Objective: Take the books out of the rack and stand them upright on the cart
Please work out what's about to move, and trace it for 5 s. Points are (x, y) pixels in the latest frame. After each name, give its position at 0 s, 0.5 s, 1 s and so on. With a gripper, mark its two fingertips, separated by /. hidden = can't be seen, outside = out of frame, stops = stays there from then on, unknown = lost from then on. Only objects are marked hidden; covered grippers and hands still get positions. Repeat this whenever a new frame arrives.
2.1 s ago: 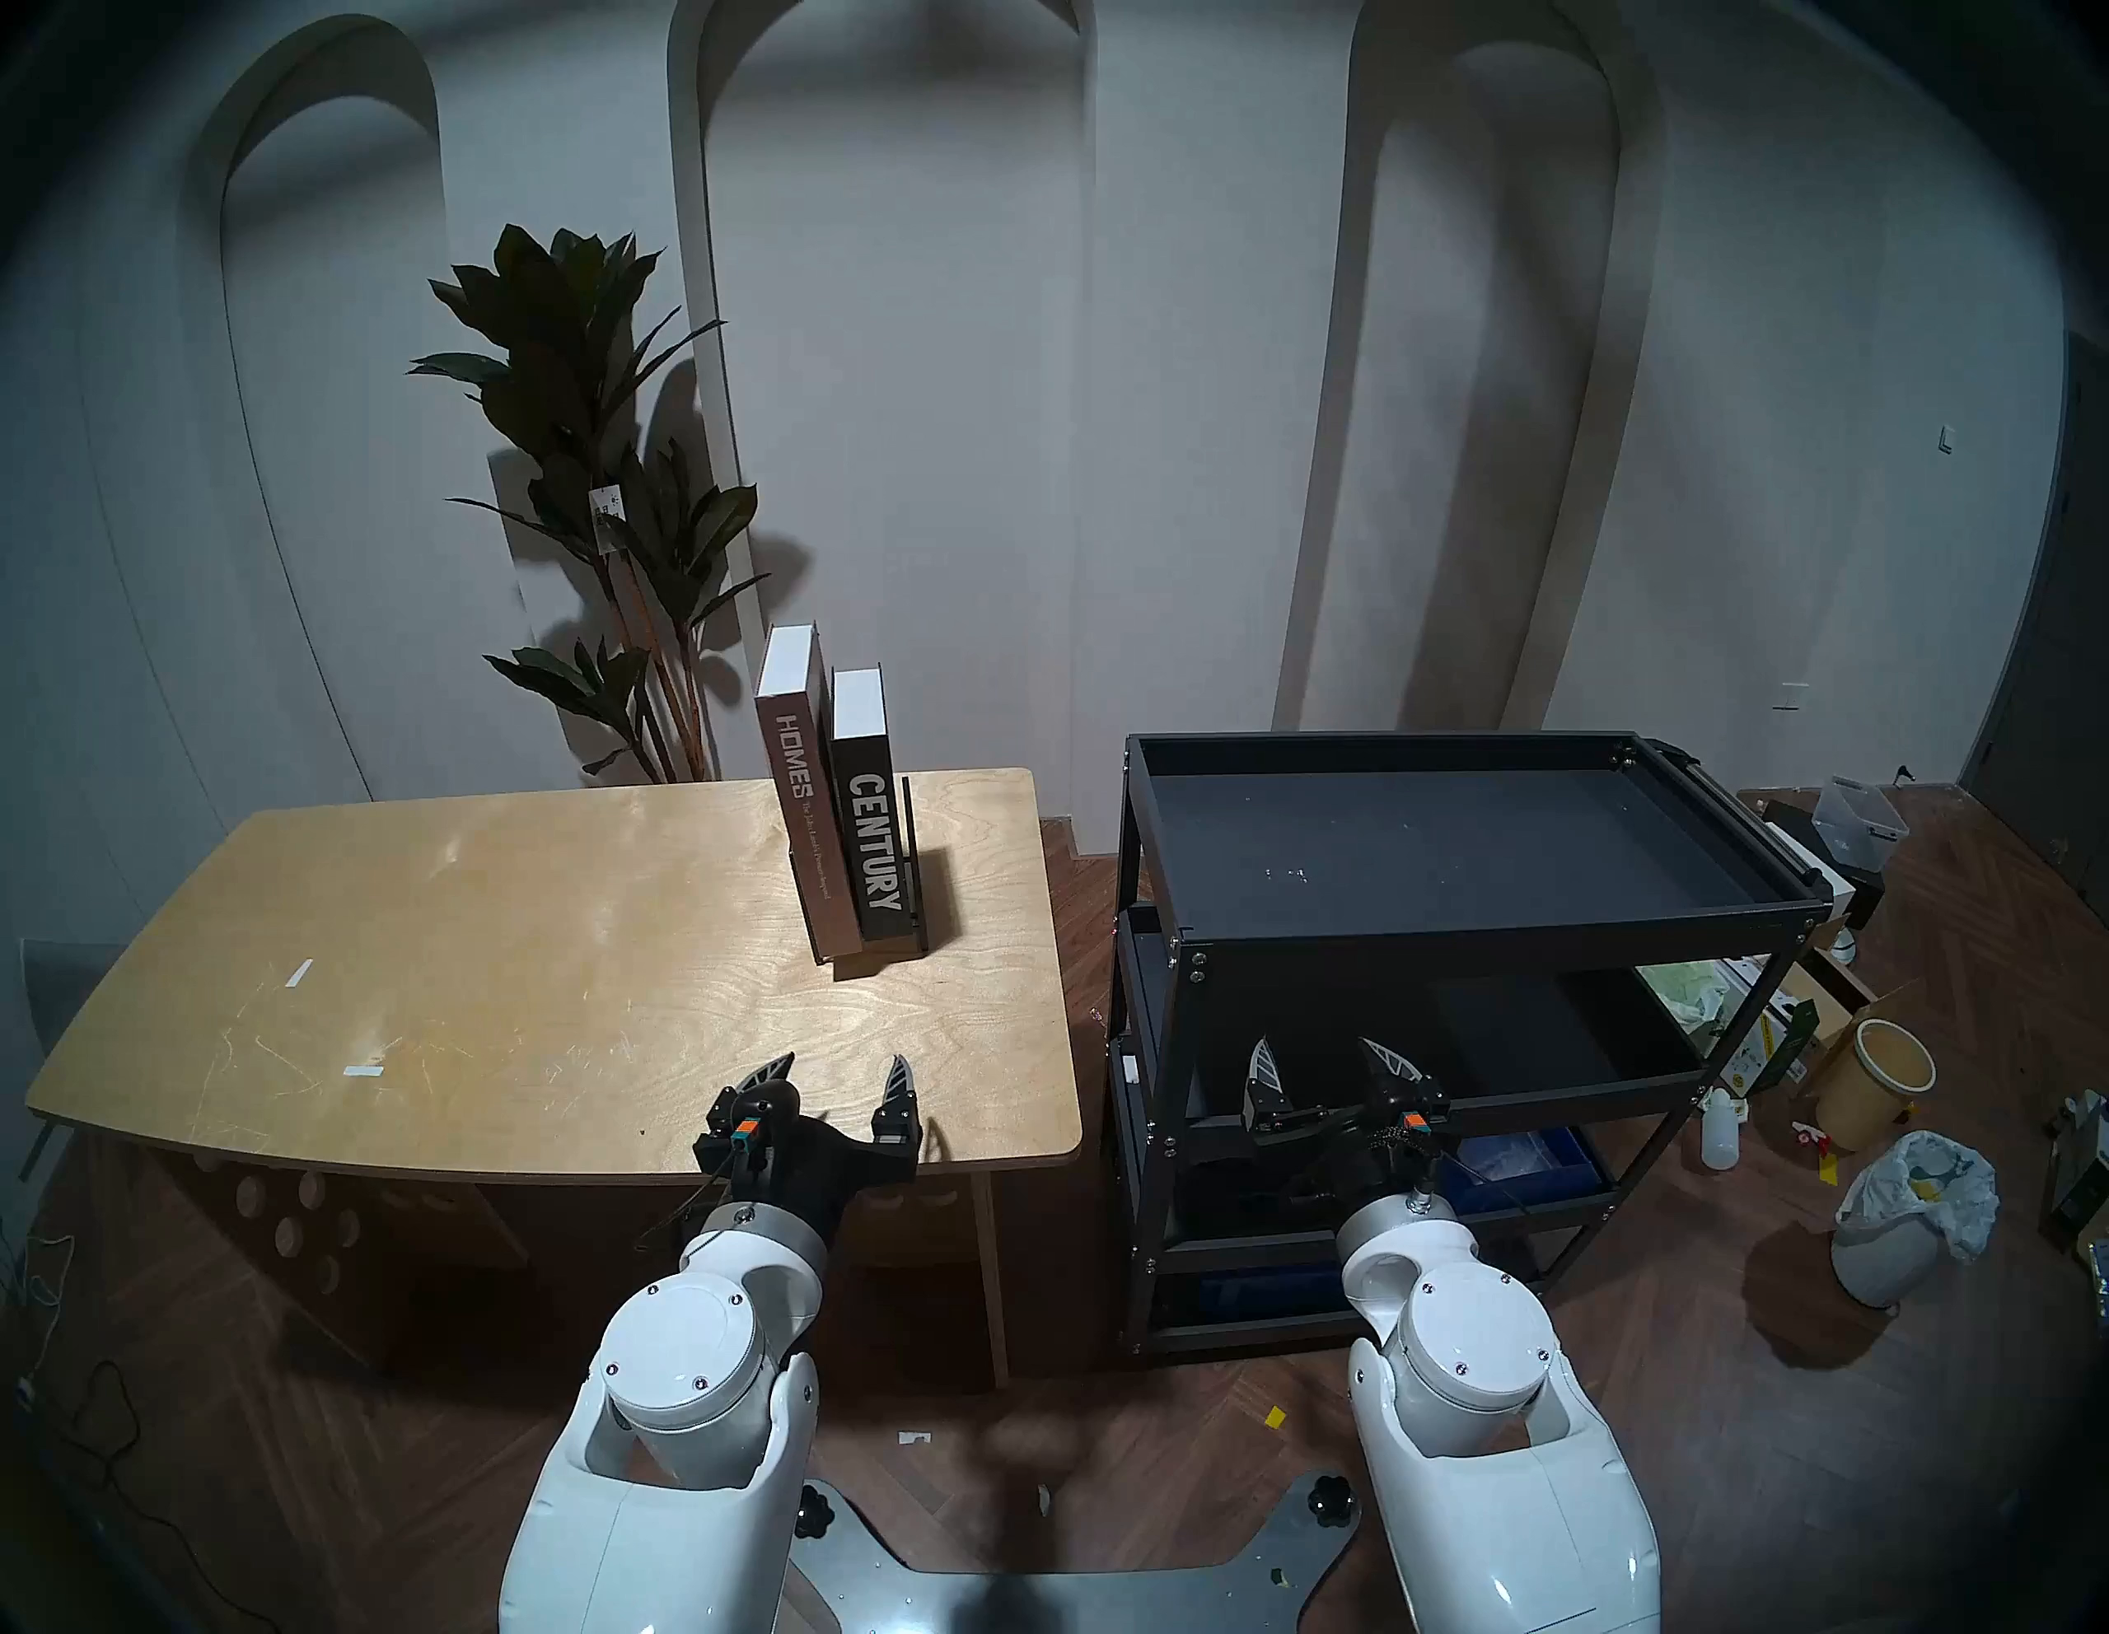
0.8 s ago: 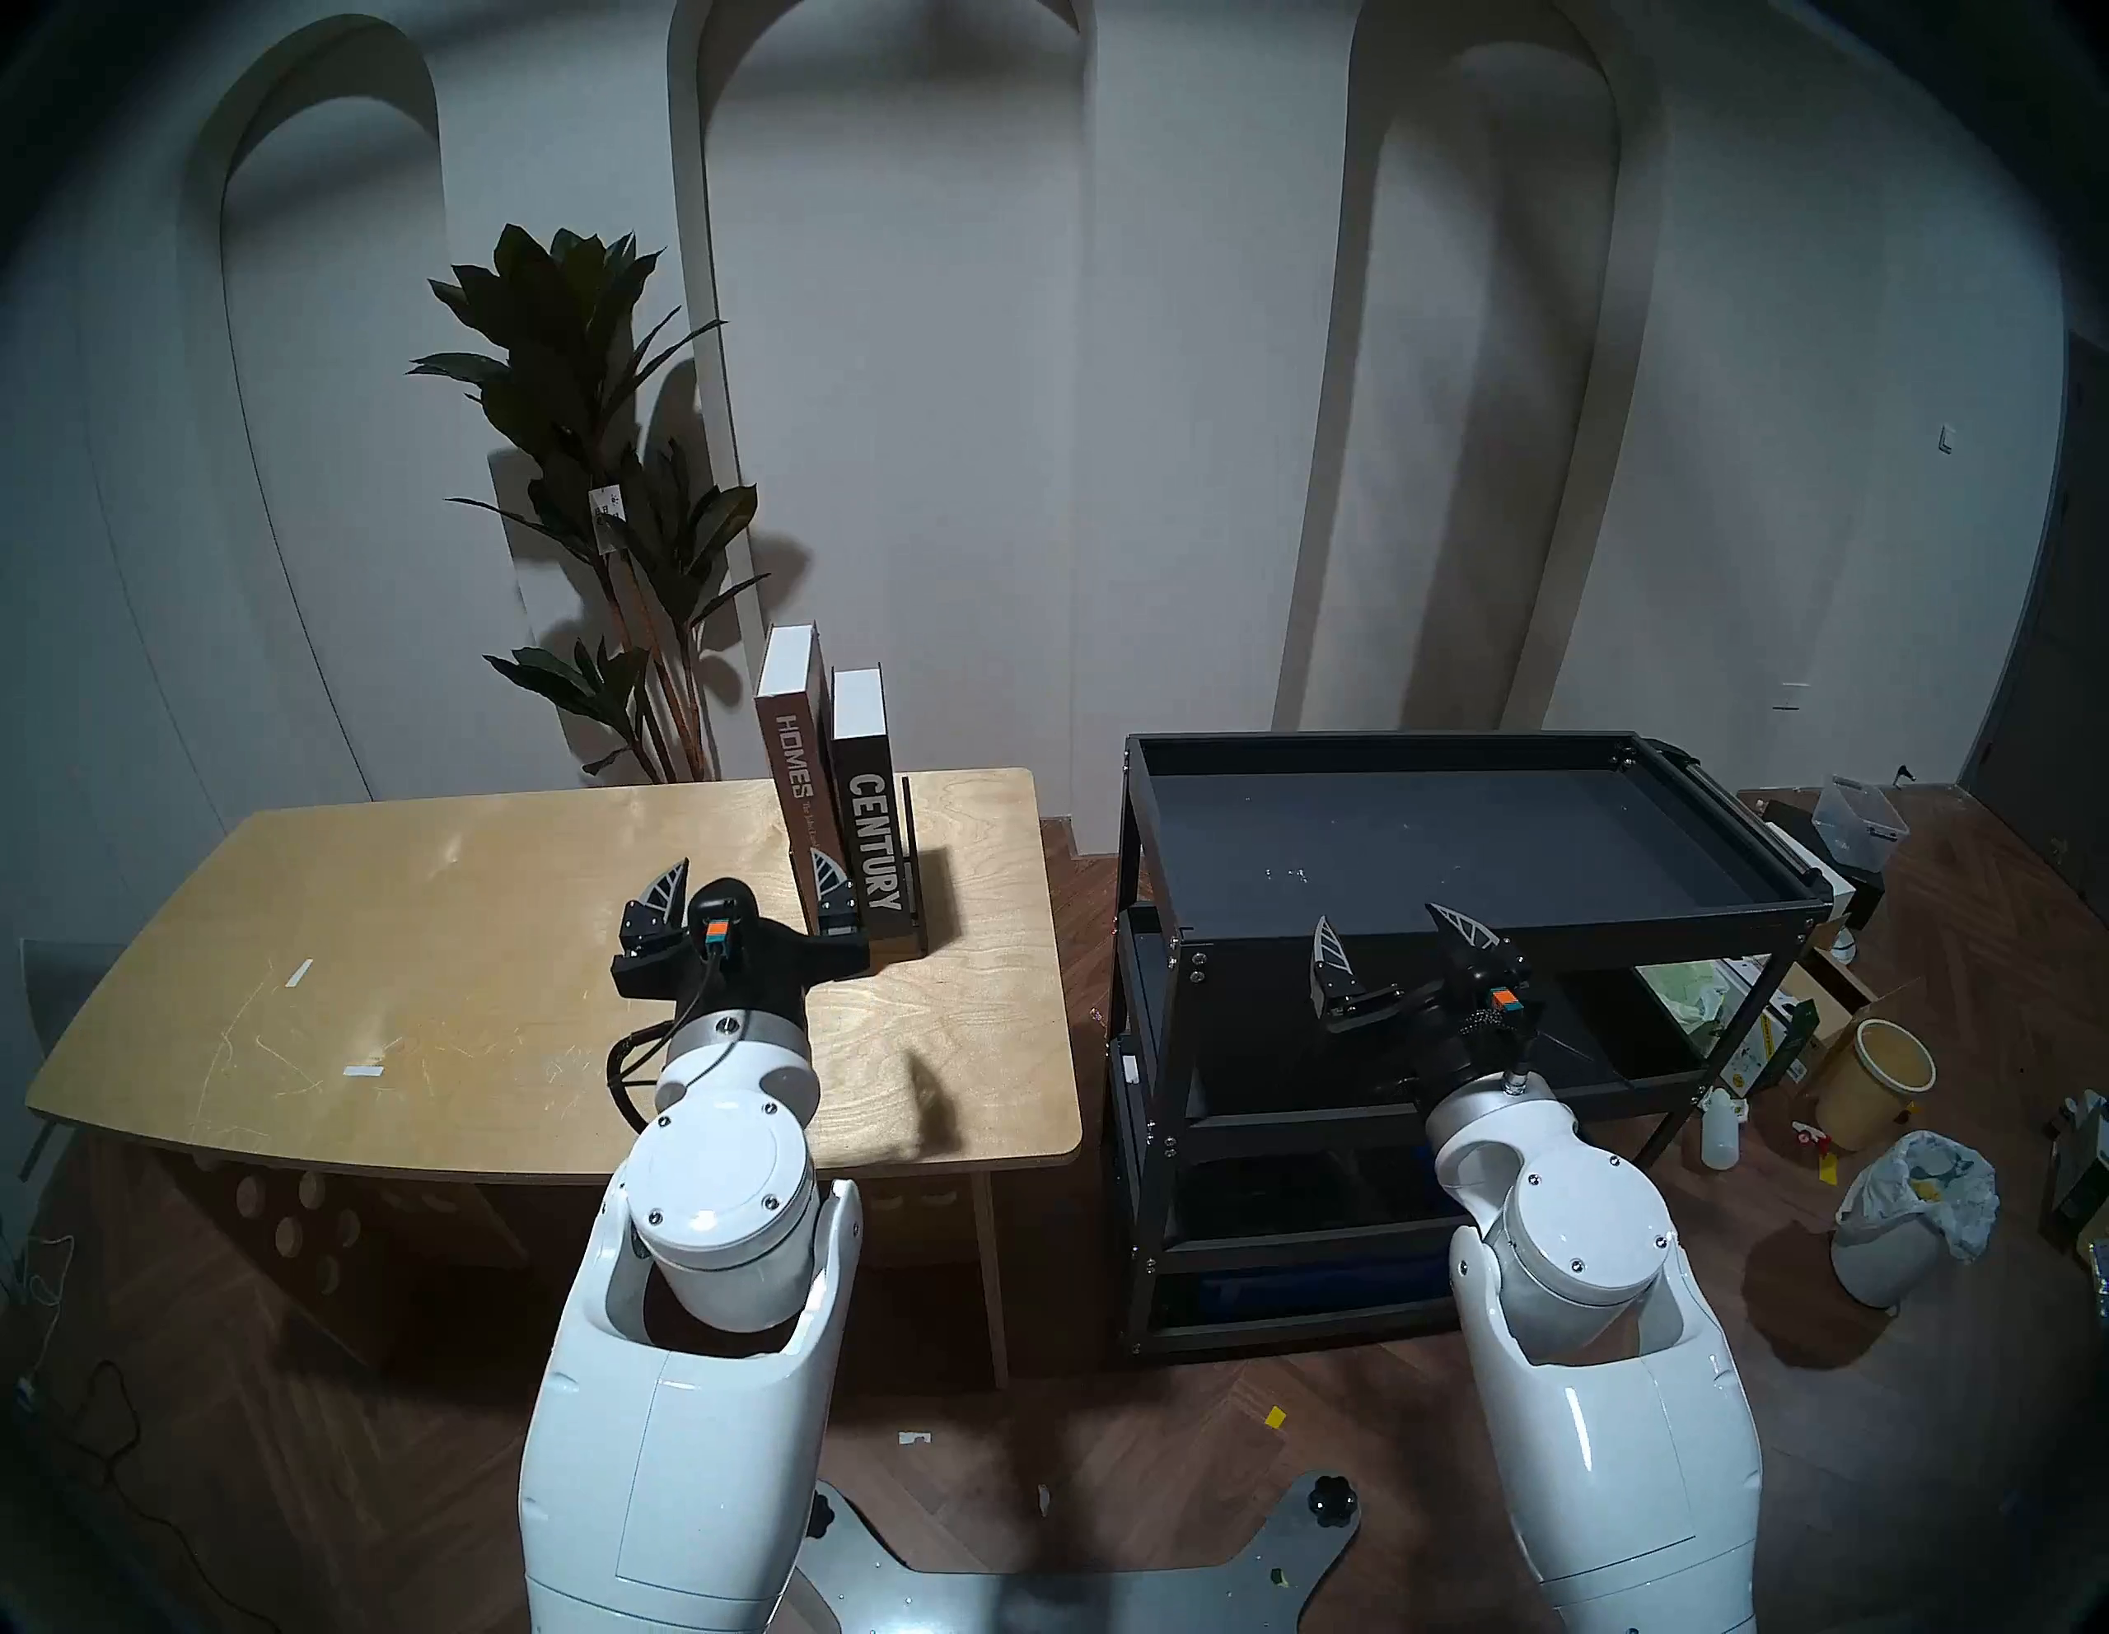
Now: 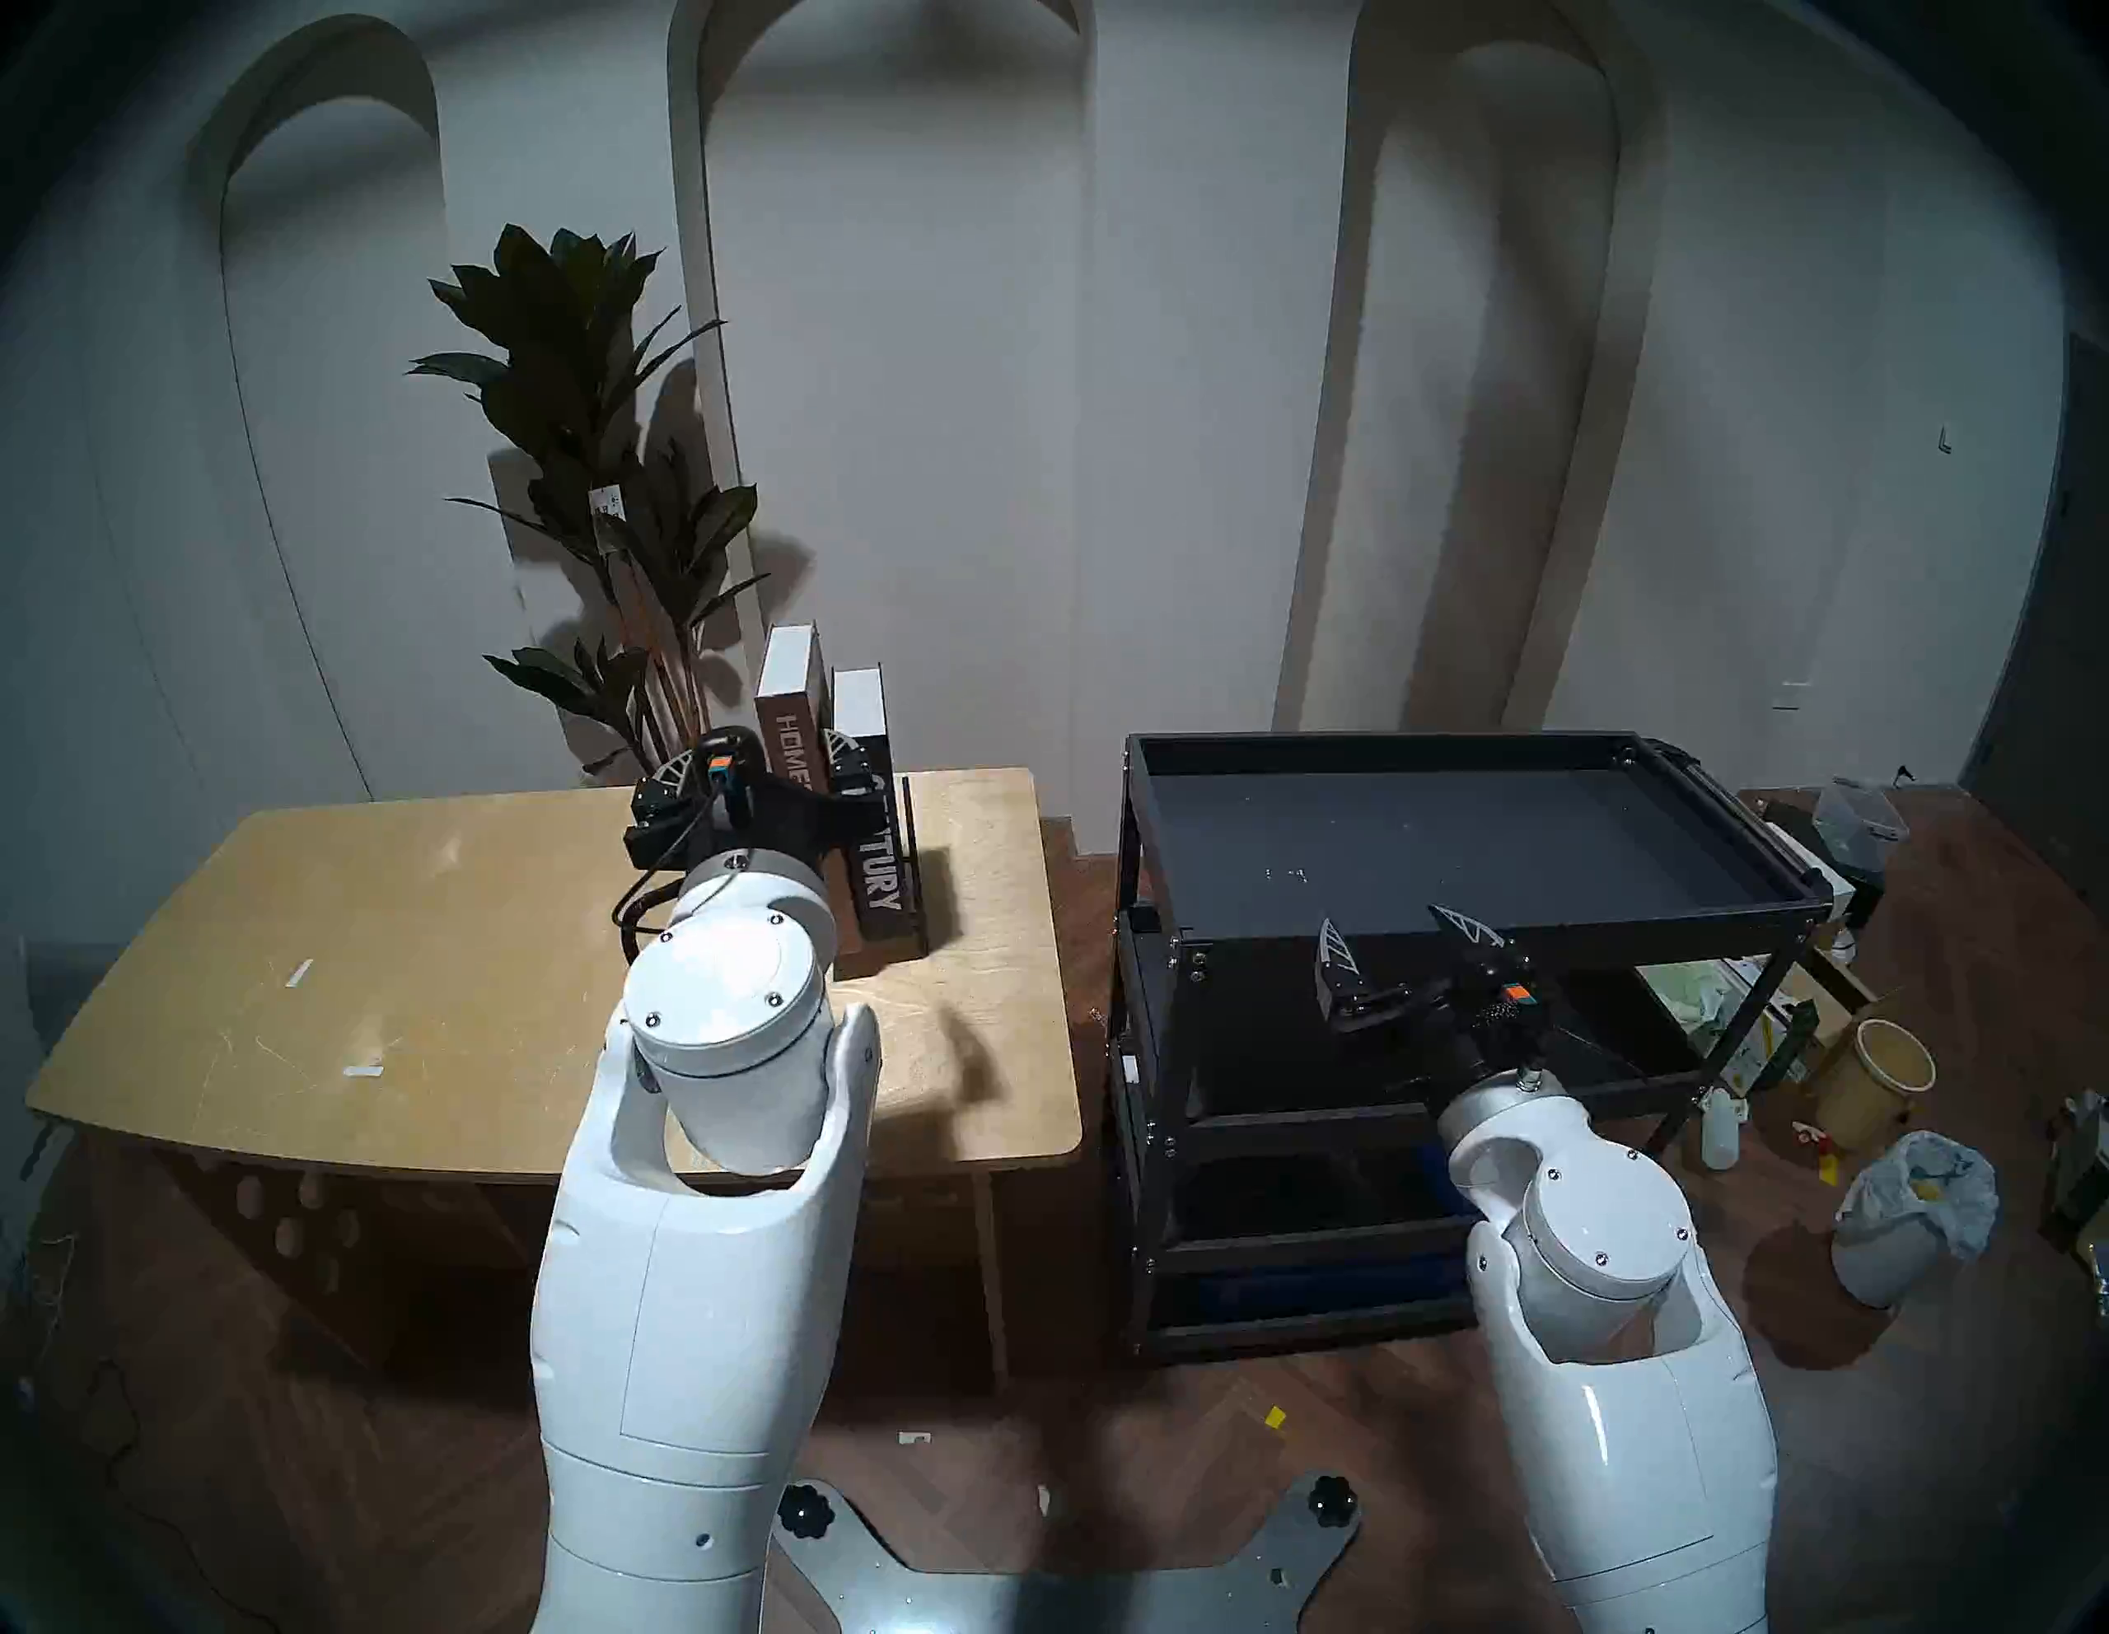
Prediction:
brown HOMES book: (811, 791) (811, 791) (811, 791) (811, 791) (811, 791) (808, 791) (798, 768) (783, 710) (768, 637) (789, 562) (910, 559)
robot's left gripper: (695, 752)/(812, 735) (718, 746)/(826, 733) (725, 716)/(830, 705) (721, 703)/(820, 691) (721, 692)/(815, 675) (744, 688)/(798, 675) (756, 685)/(801, 673) (735, 616)/(785, 608) (711, 526)/(767, 518) (706, 405)/(772, 397) (865, 405)/(931, 408)
robot's right gripper: (1416, 906)/(1316, 920) (1423, 909)/(1322, 922) (1434, 910)/(1333, 920) (1443, 908)/(1341, 916) (1447, 906)/(1344, 914) (1438, 902)/(1335, 910) (1435, 897)/(1333, 905) (1392, 899)/(1292, 918) (1284, 882)/(1185, 919) (1179, 876)/(1083, 922) (1114, 800)/(1009, 851)

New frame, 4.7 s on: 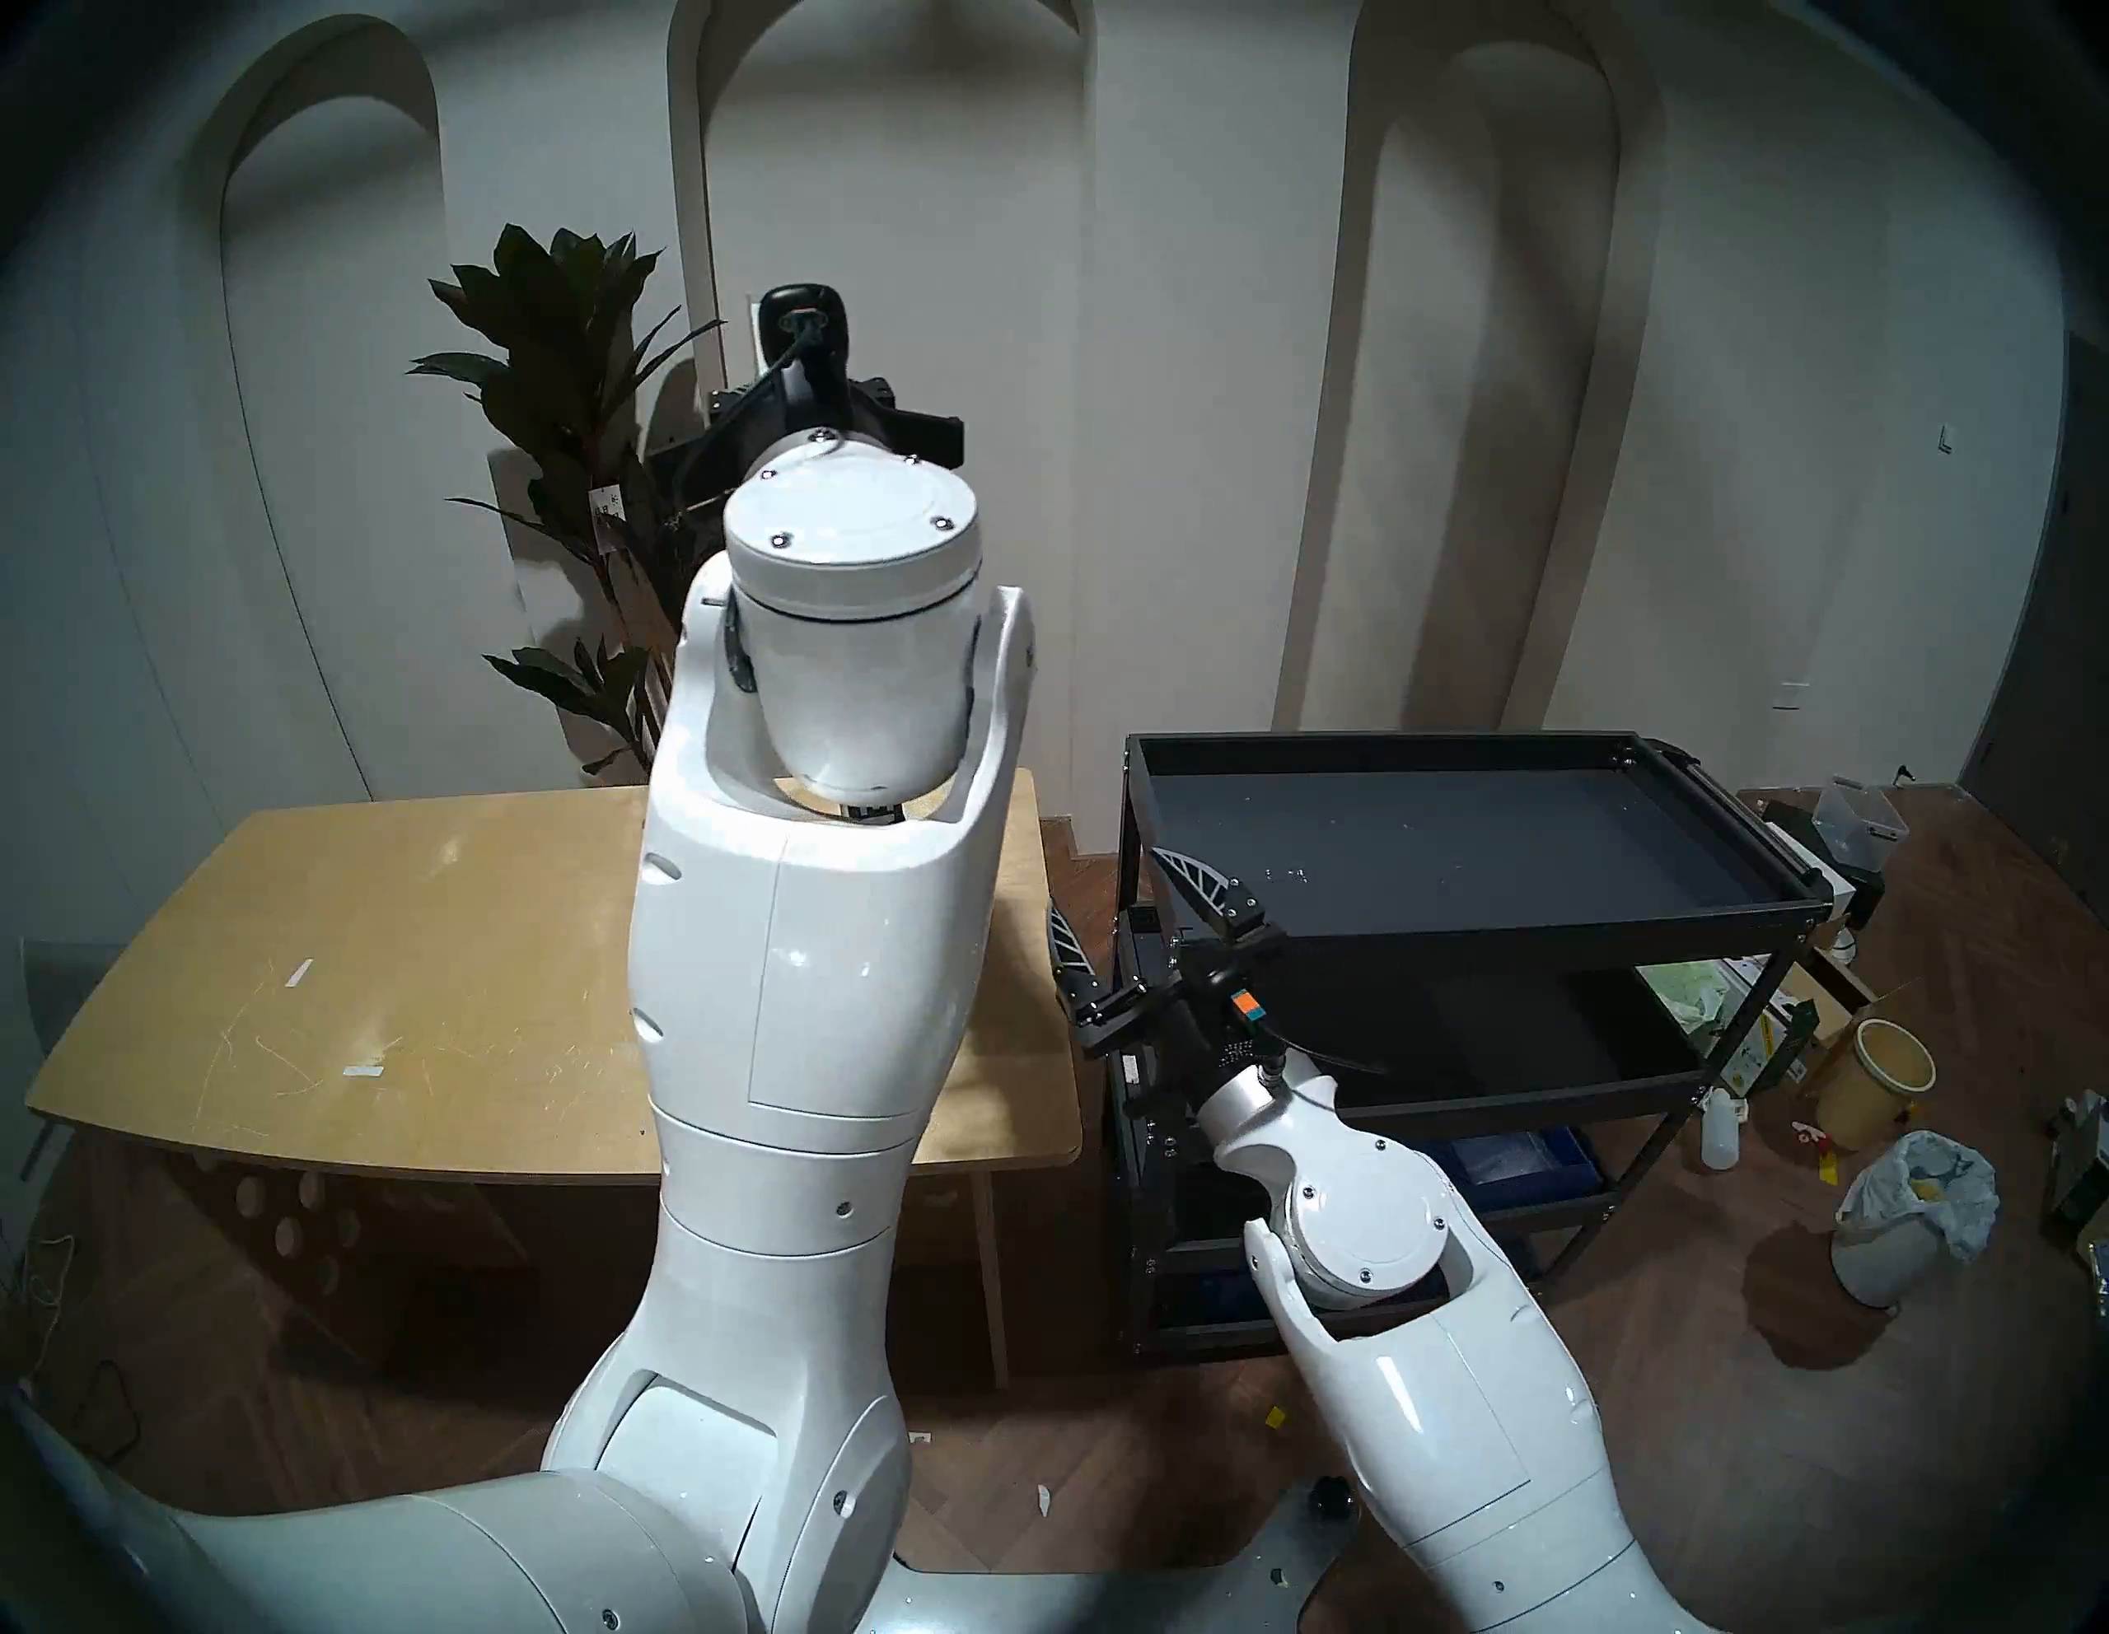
brown HOMES book: (807, 537) (979, 573) (1017, 572) (1056, 570) (1083, 589) (1102, 620) (1117, 639) (1127, 639) (1150, 652) hidden (1166, 685)
robot's left gripper: (749, 386)/(817, 380) (948, 412)/(1010, 420) (1050, 413)/(1109, 423) (1042, 403)/(1102, 407) (1087, 427)/(1146, 433) (1108, 481)/(1165, 488) (1119, 515)/(1175, 527) (1131, 518)/(1186, 533) (1149, 517)/(1206, 535) (1100, 321)/(1231, 356) (855, 98)/(1015, 108)
robot's right gripper: (1135, 851)/(1037, 901) (1126, 784)/(1017, 831) (1177, 755)/(1062, 781) (1168, 771)/(1061, 779) (1127, 728)/(1021, 725) (1137, 696)/(1032, 684) (1159, 665)/(1060, 641) (1155, 660)/(1074, 630) (1143, 652)/(1084, 629) (1146, 666)/(1094, 643) (1176, 677)/(1124, 654)

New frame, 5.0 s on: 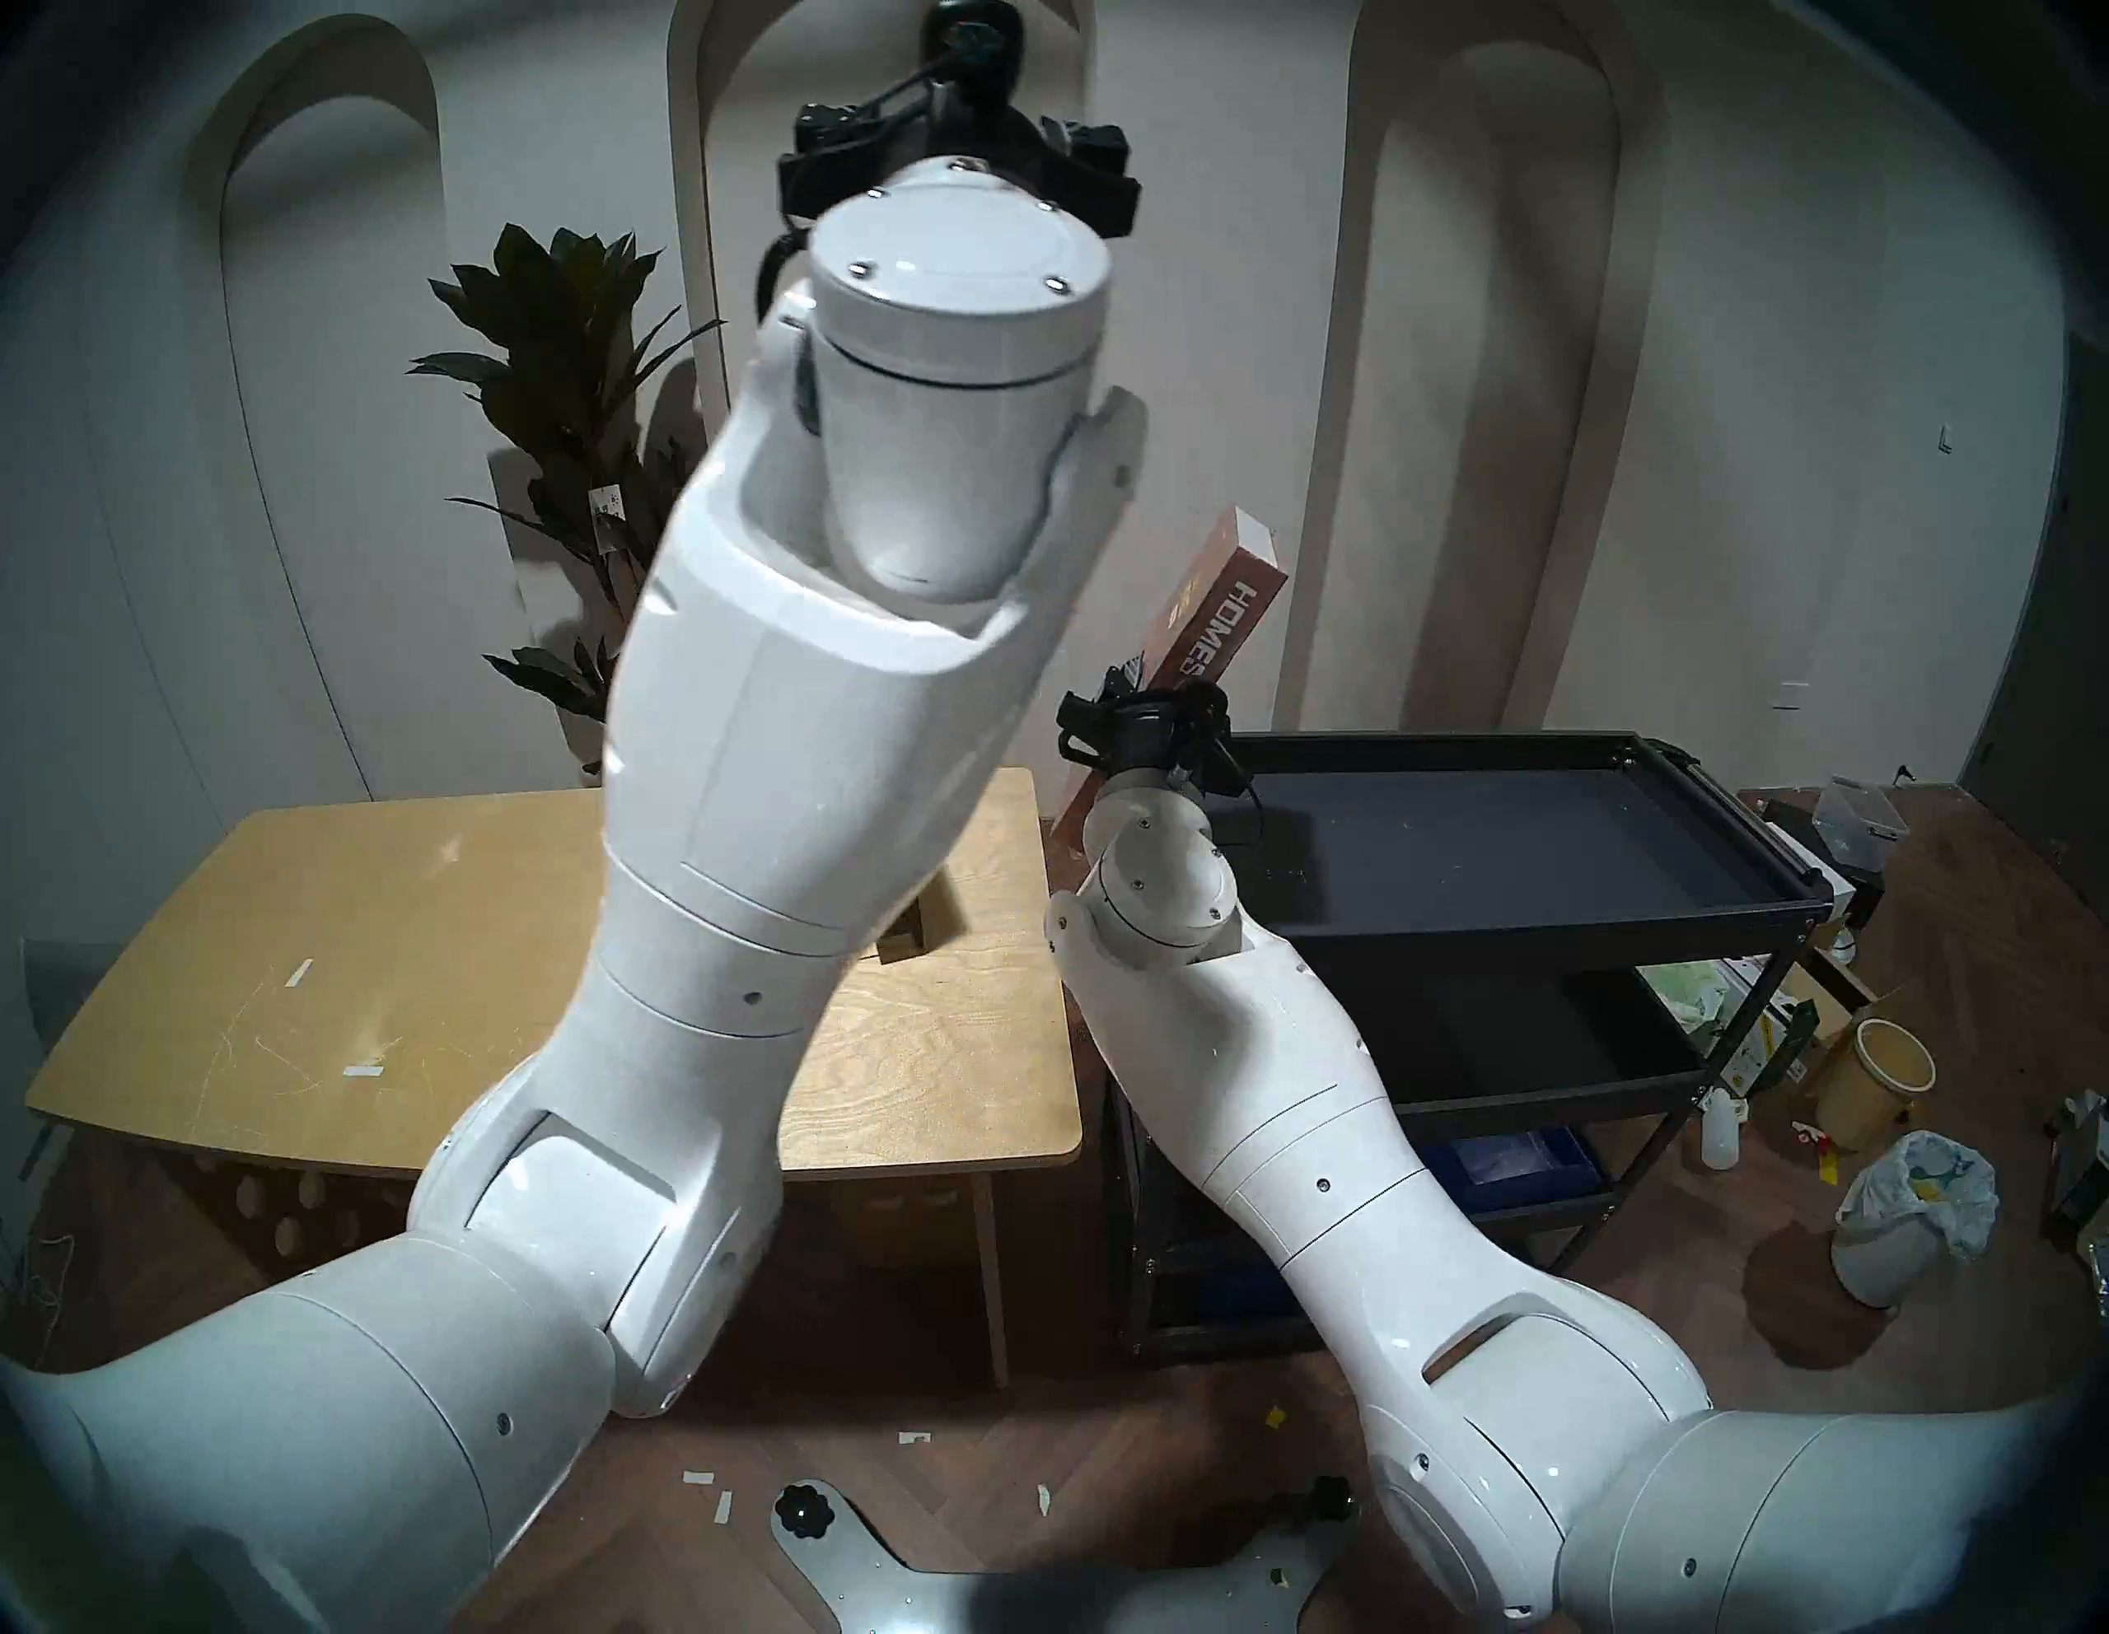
brown HOMES book: (1166, 685) (1263, 603) (1348, 583) (1405, 649) (1410, 662) (1430, 731) (1437, 735) (1424, 731) (1411, 728) (1405, 728) (1424, 739)
robot's left gripper: (855, 98)/(1015, 108) (570, 236)/(706, 228) (483, 464)/(595, 448) (551, 589)/(651, 575) (590, 642)/(686, 633) (621, 678)/(716, 675) (638, 685)/(733, 687) (643, 681)/(740, 685) (651, 696)/(746, 697) (650, 701)/(746, 701) (659, 711)/(755, 711)
robot's right gripper: (1176, 677)/(1124, 654) (1269, 583)/(1215, 562) (1365, 552)/(1311, 542) (1413, 634)/(1363, 634) (1416, 636)/(1370, 645) (1433, 698)/(1389, 707) (1438, 706)/(1393, 712) (1423, 697)/(1380, 700) (1382, 700)/(1340, 707) (1396, 719)/(1354, 724) (1415, 754)/(1373, 759)

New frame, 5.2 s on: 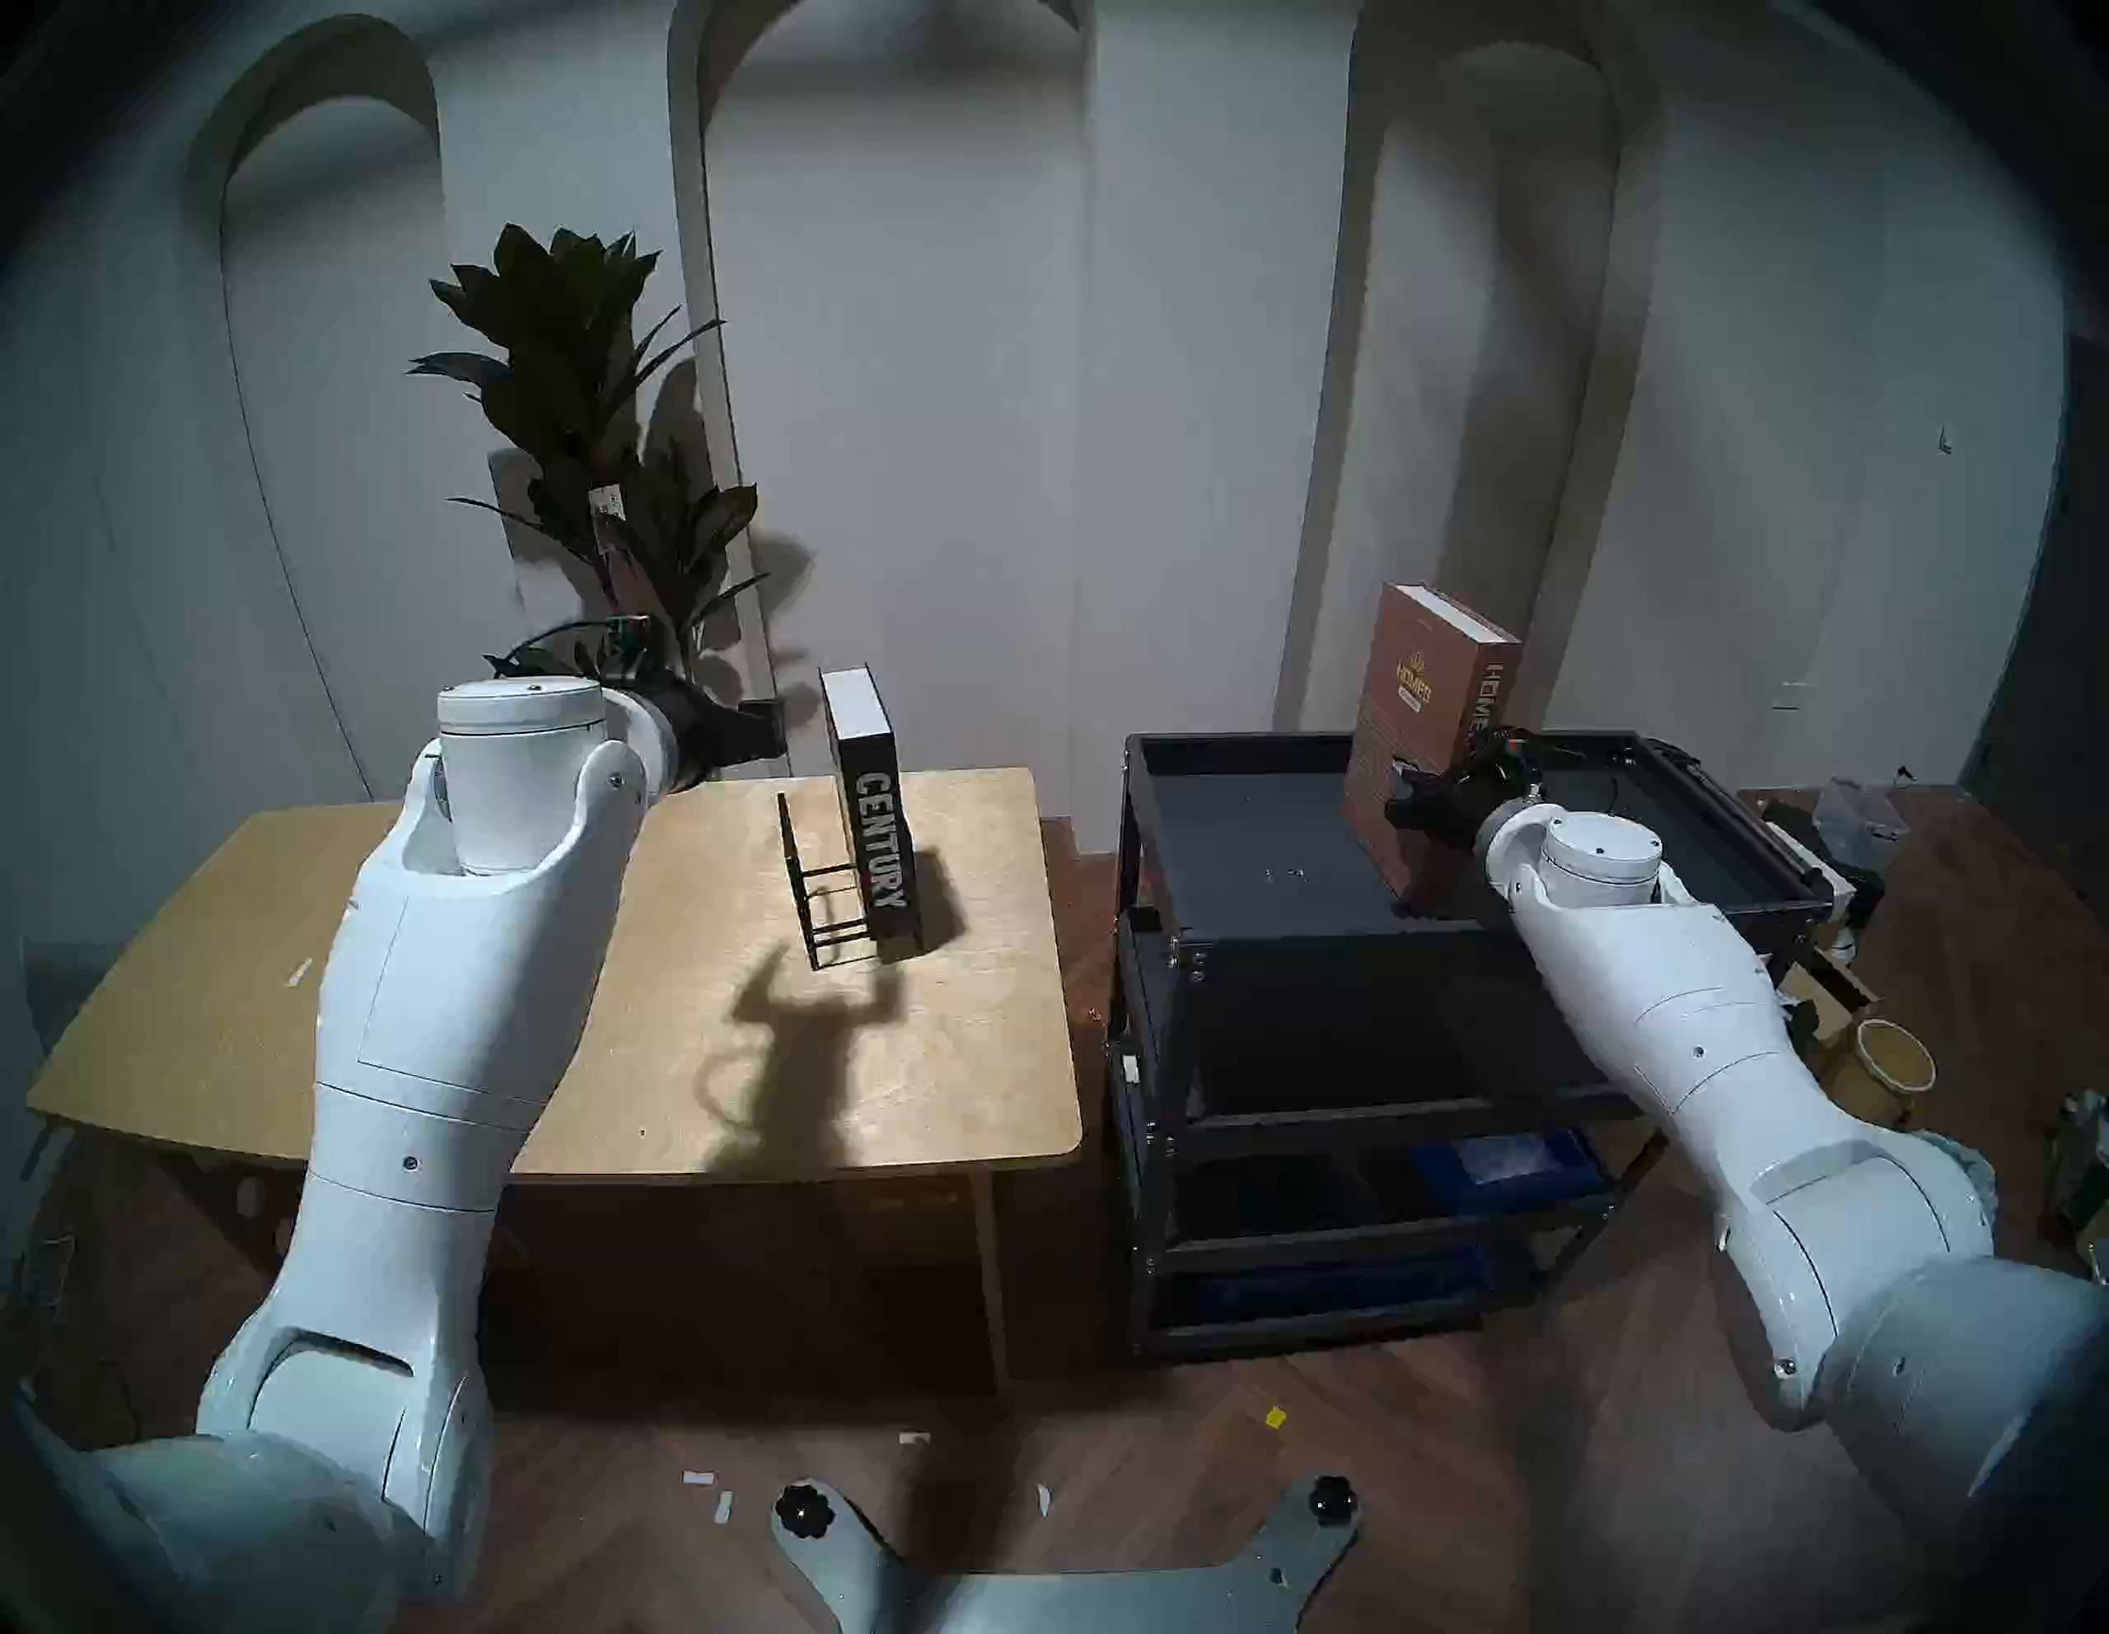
robot's left gripper: (662, 714)/(758, 714) (670, 719)/(767, 720) (680, 721)/(776, 724) (686, 723)/(781, 725) (685, 725)/(780, 726) (674, 721)/(770, 722) (744, 701)/(847, 702) (772, 720)/(880, 722) (787, 755)/(889, 755) (789, 735)/(886, 727) (780, 765)/(866, 739)
robot's right gripper: (1415, 760)/(1379, 763) (1424, 780)/(1388, 781) (1442, 813)/(1370, 814) (1451, 769)/(1378, 768) (1480, 783)/(1406, 779) (1504, 788)/(1427, 787) (1498, 825)/(1418, 827) (1517, 844)/(1434, 845) (1540, 863)/(1454, 860) (1571, 867)/(1481, 861) (1604, 871)/(1508, 861)

